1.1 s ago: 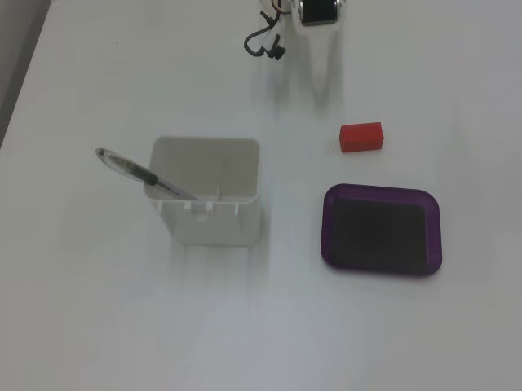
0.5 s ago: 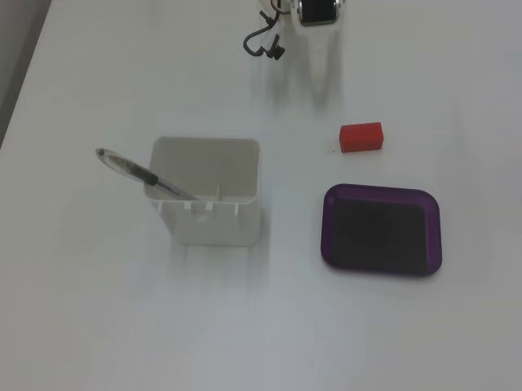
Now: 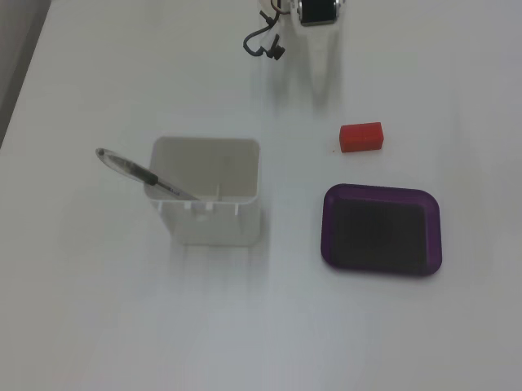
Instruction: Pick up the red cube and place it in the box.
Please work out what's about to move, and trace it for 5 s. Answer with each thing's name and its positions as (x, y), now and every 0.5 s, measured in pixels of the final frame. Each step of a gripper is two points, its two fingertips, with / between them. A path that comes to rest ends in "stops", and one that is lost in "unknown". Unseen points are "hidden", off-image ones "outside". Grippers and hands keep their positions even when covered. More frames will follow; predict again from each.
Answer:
red cube: (361, 138) (361, 138) (361, 138) (361, 138) (361, 138) (362, 137) (368, 133) (372, 155) (376, 185) (380, 214) (378, 214)
gripper: (315, 85)/(315, 86) (317, 73)/(317, 73) (374, 77)/(377, 85) (375, 101)/(380, 121) (347, 115)/(348, 138) (359, 115)/(362, 138) (366, 117)/(367, 122) (449, 125)/(453, 129) (392, 199)/(392, 205) (386, 201)/(387, 207) (377, 185)/(378, 207)

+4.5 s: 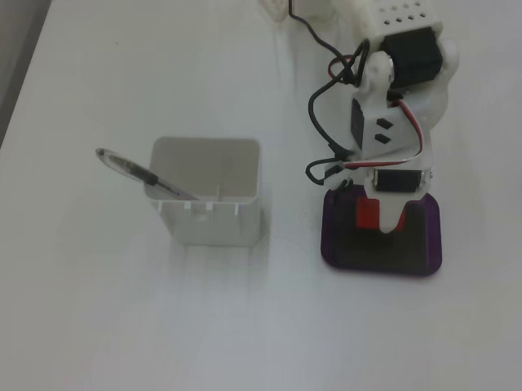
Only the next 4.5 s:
gripper: (386, 201)/(387, 207) (377, 185)/(378, 207) (397, 110)/(402, 131) (361, 40)/(365, 56) (341, 71)/(343, 82) (323, 82)/(324, 91) (320, 84)/(320, 91) (315, 81)/(315, 82) (315, 81)/(315, 81) unknown

